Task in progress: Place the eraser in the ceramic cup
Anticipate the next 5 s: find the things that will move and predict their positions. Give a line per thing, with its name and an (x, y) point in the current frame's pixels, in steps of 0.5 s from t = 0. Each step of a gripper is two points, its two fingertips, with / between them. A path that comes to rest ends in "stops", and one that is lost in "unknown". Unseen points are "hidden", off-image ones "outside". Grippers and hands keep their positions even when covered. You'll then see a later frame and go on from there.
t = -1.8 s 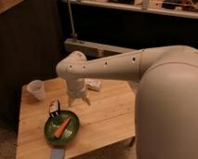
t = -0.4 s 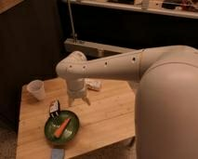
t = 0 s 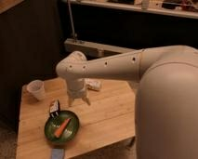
robot's right gripper: (69, 104)/(89, 102) (69, 104)/(89, 102) (58, 95)/(78, 89) (42, 103)/(62, 94) (43, 112)/(62, 102) (41, 113)/(60, 104) (41, 113)/(59, 104) (42, 113)/(60, 104) (43, 114)/(61, 105) (45, 114)/(62, 105) (46, 114)/(63, 106)

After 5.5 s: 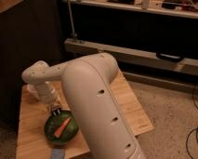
small black and white block: (56, 108) (51, 103) (46, 95) (37, 83) (33, 77) (31, 73) (30, 73) (30, 73) (30, 73) (30, 73) (33, 74)
robot's right gripper: (53, 111)/(58, 108) (53, 105)/(54, 104) (48, 96)/(49, 95) (40, 84)/(41, 83) (40, 77)/(42, 76) stops

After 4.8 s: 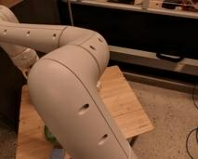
small black and white block: (30, 73) (36, 74) (42, 75) (48, 74) (49, 74) (47, 73) (44, 75) (41, 77) (41, 78) (41, 80) (41, 82)
robot's right gripper: (40, 77)/(41, 76) (41, 77)/(42, 76) (44, 75)/(46, 74) (48, 75)/(50, 74) (49, 78)/(51, 78) (47, 77)/(48, 77) (44, 79)/(45, 78) (41, 80)/(42, 80) (41, 82)/(42, 82) (40, 84)/(41, 84) (40, 85)/(41, 85)

